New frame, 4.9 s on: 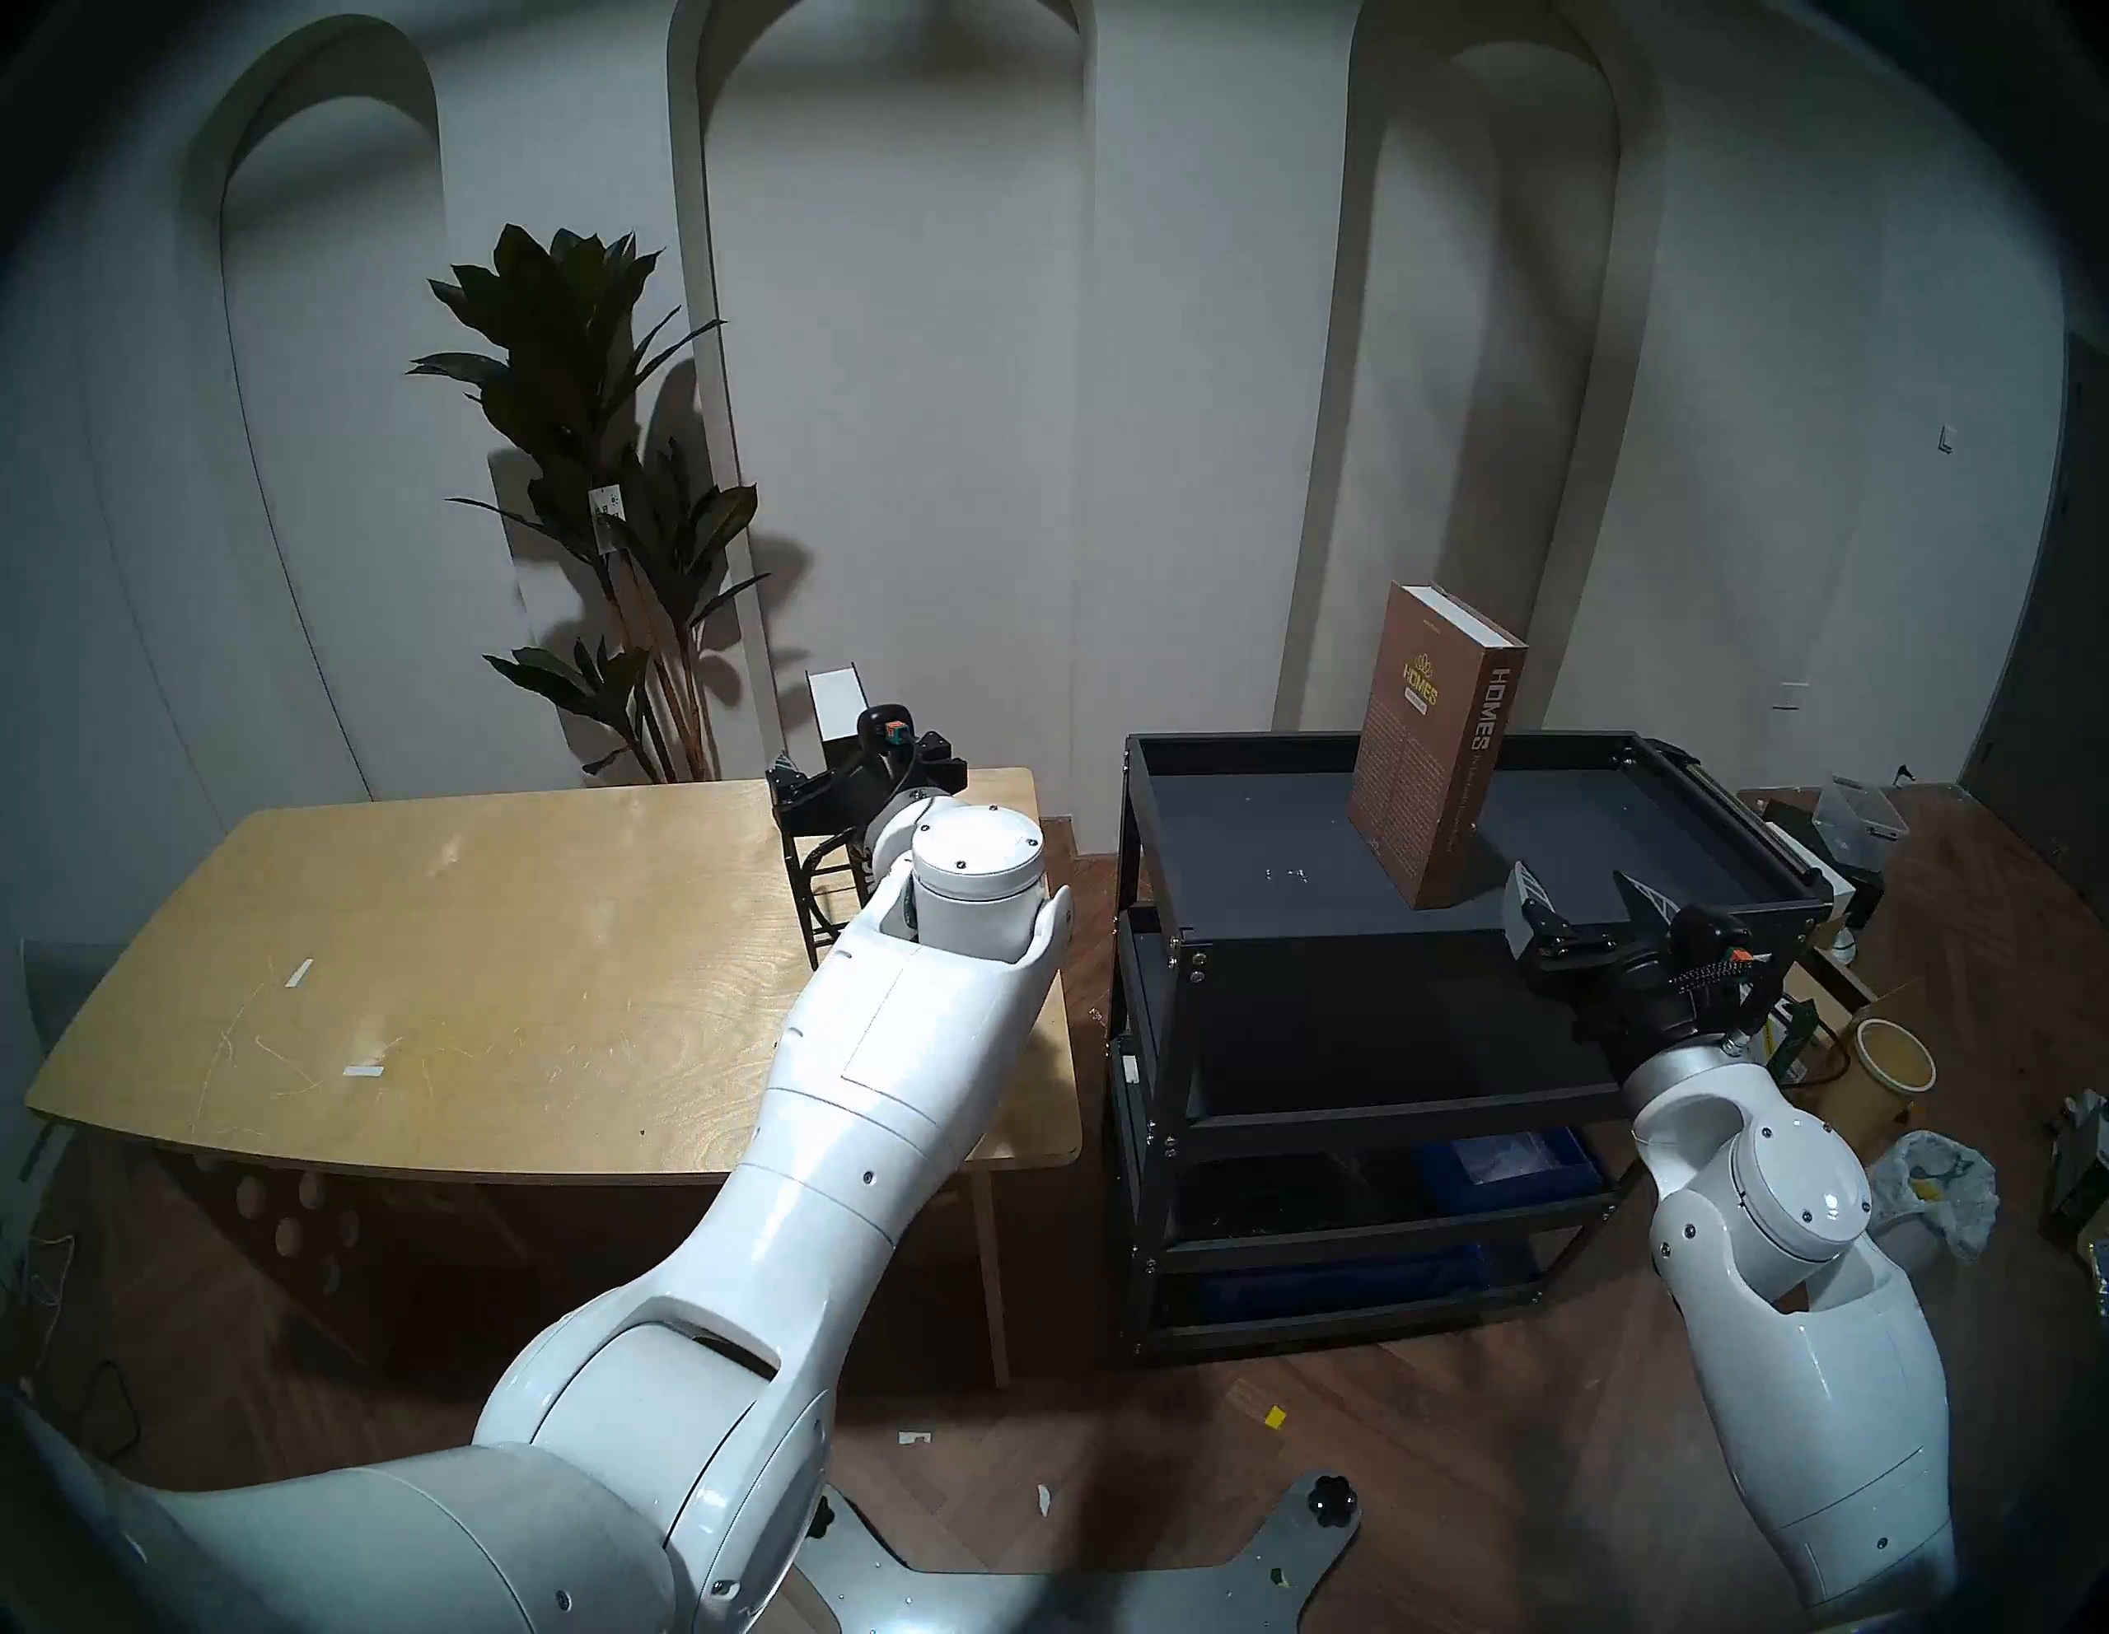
black CENTURY book: (867, 810) (864, 808) (859, 783) (836, 730) (845, 638) (913, 625) (966, 626) (1012, 615) (1048, 615) (1070, 606) (1084, 612)
robot's left gripper: (776, 759)/(865, 736) (795, 763)/(877, 726) (824, 738)/(863, 721) (770, 675)/(807, 662) (784, 573)/(822, 559) (880, 542)/(922, 534) (946, 536)/(988, 535) (995, 511)/(1038, 511) (1034, 513)/(1076, 516) (1067, 506)/(1107, 510) (1082, 512)/(1122, 517)
robot's right gripper: (1598, 869)/(1504, 860) (1614, 878)/(1516, 867) (1604, 881)/(1503, 868) (1544, 878)/(1446, 868) (1386, 847)/(1288, 857) (1249, 830)/(1150, 854) (1185, 813)/(1090, 835) (1144, 783)/(1052, 791) (1101, 735)/(1011, 731) (1098, 697)/(1009, 685) (1110, 686)/(1025, 670)

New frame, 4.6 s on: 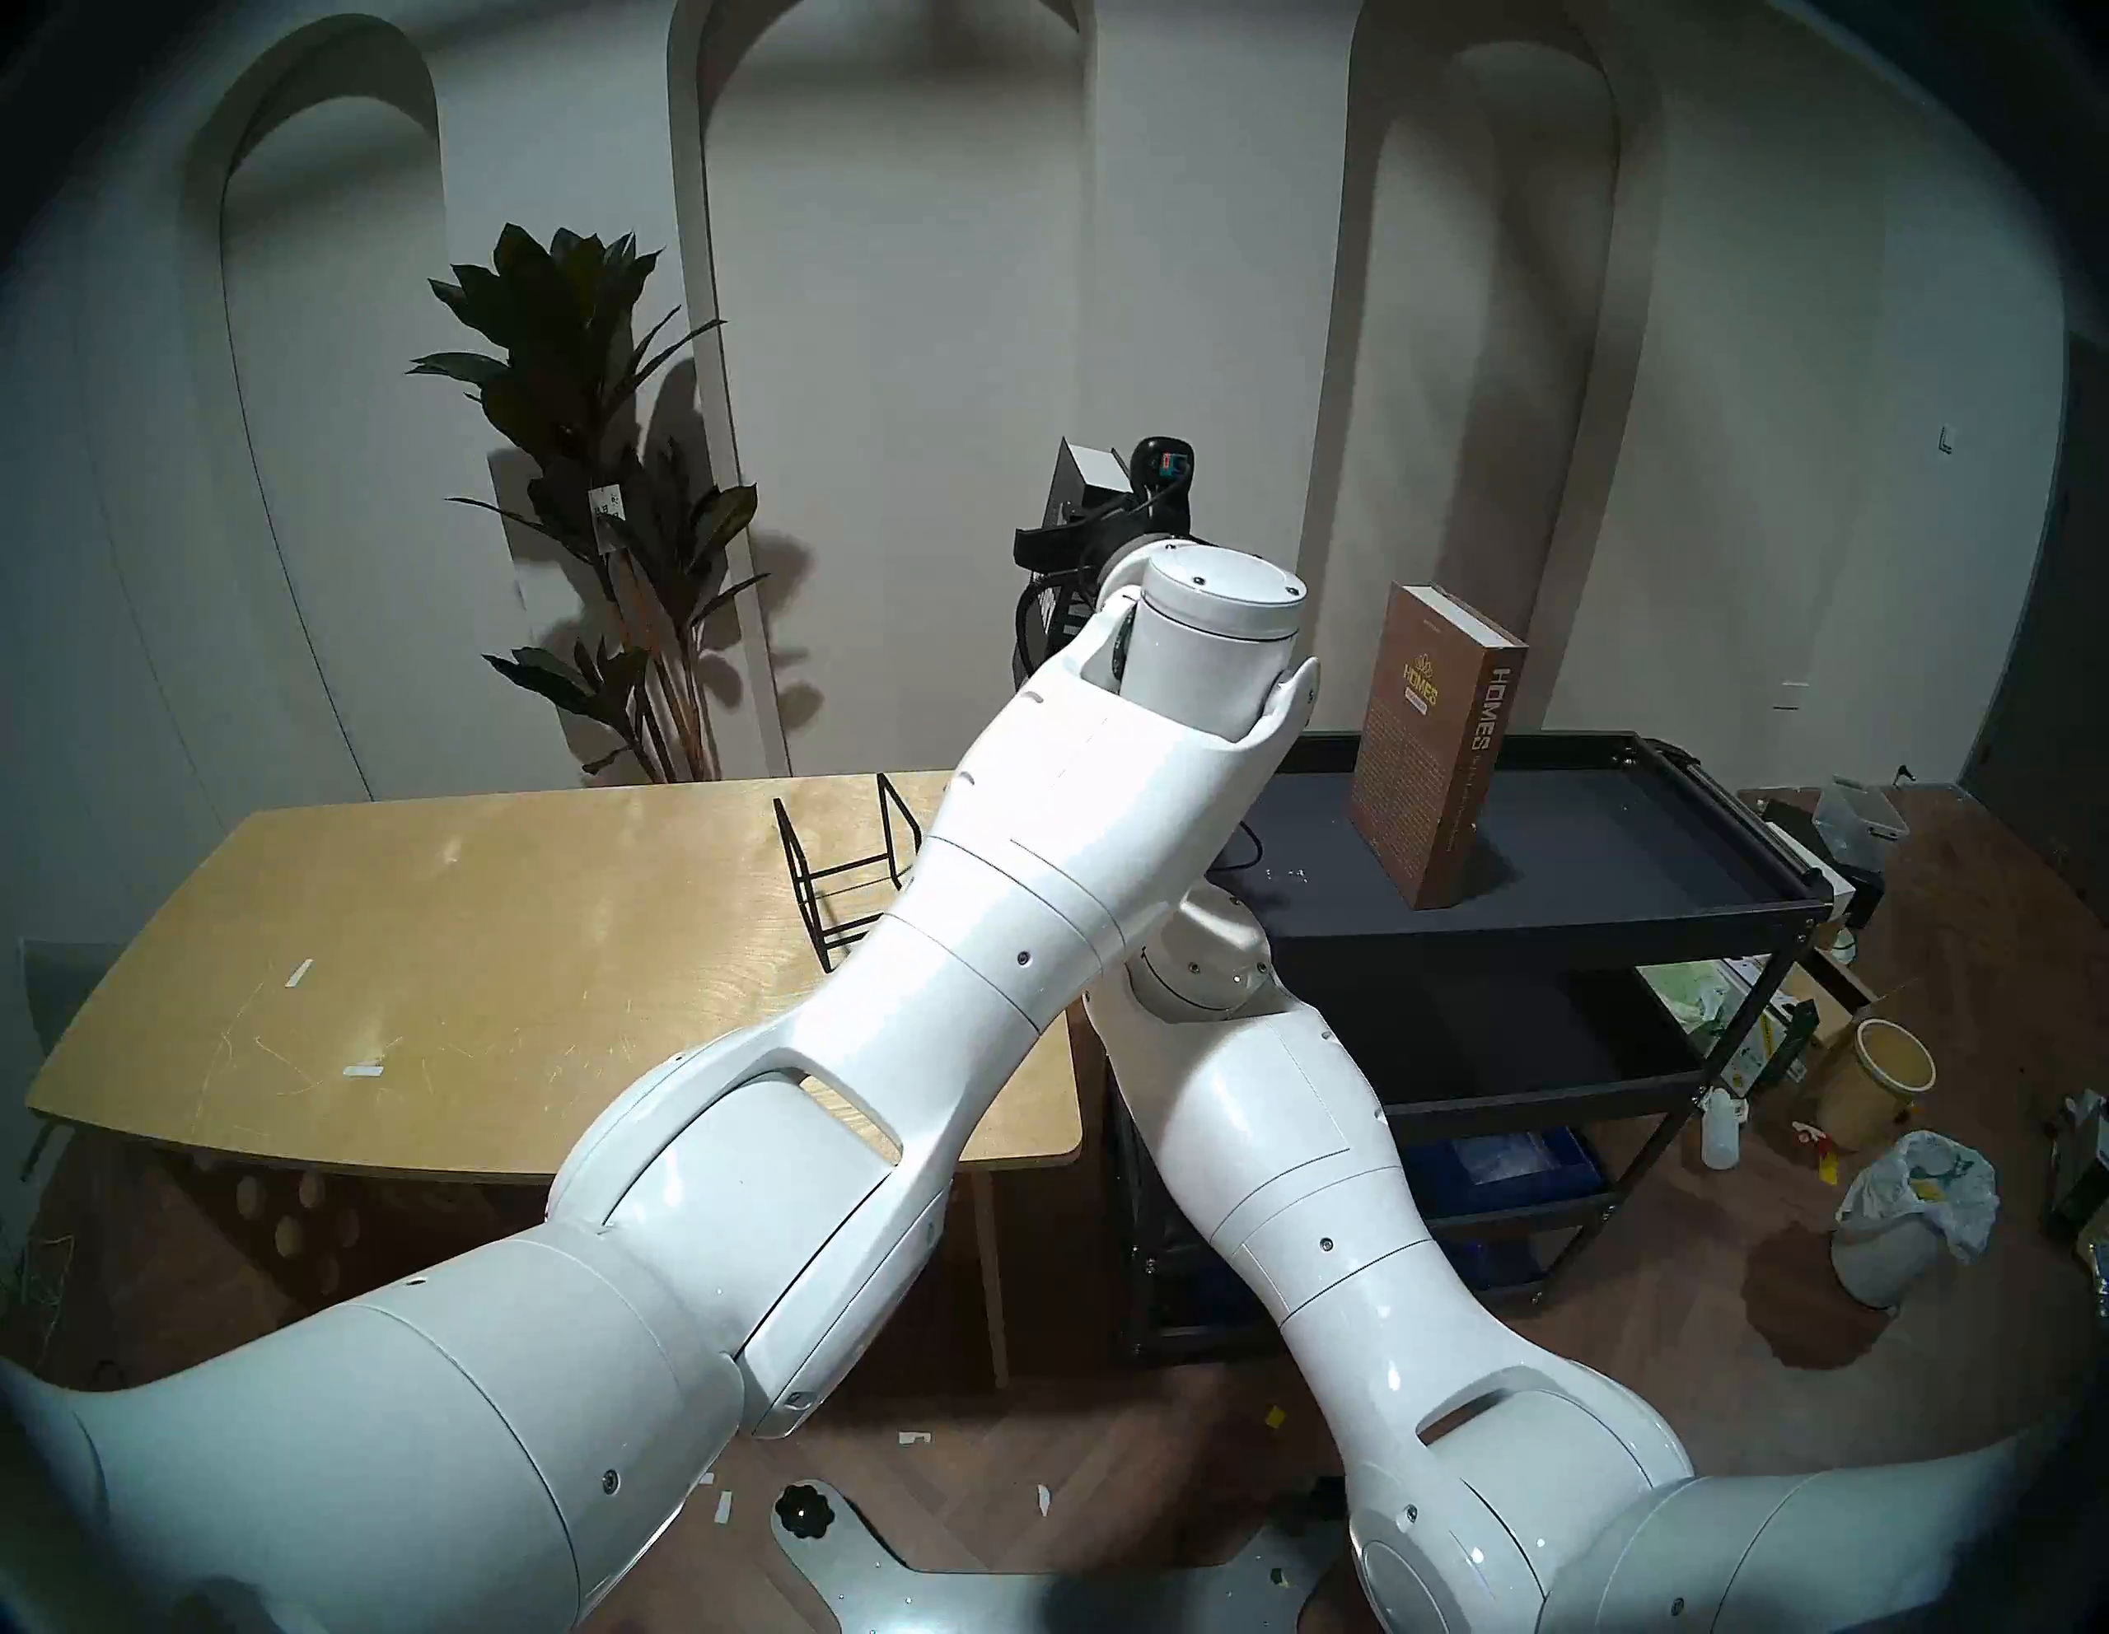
black CENTURY book: (1074, 603) (1087, 614) (1099, 625) (1107, 630) (1113, 631) (1119, 632) (1125, 631) (1131, 636) (1150, 638) (1183, 618) (1225, 634)
robot's left gripper: (1068, 505)/(1108, 510) (1089, 514)/(1129, 519) (1119, 535)/(1158, 542) (1118, 536)/(1158, 544) (1130, 538)/(1170, 545) (1135, 544)/(1176, 552) (1165, 451)/(1273, 476) (1117, 221)/(1251, 234) (750, 214)/(875, 197) (538, 486)/(641, 463) (553, 602)/(650, 585)
robot's right gripper: (1102, 692)/(1014, 679) (1110, 684)/(1026, 668) (1114, 665)/(1030, 647) (1140, 651)/(1060, 624) (1152, 641)/(1074, 609) (1128, 637)/(1084, 618) (1131, 634)/(1090, 617) (1125, 632)/(1083, 616) (1159, 606)/(1115, 595) (1194, 595)/(1150, 589) (1218, 582)/(1172, 580)

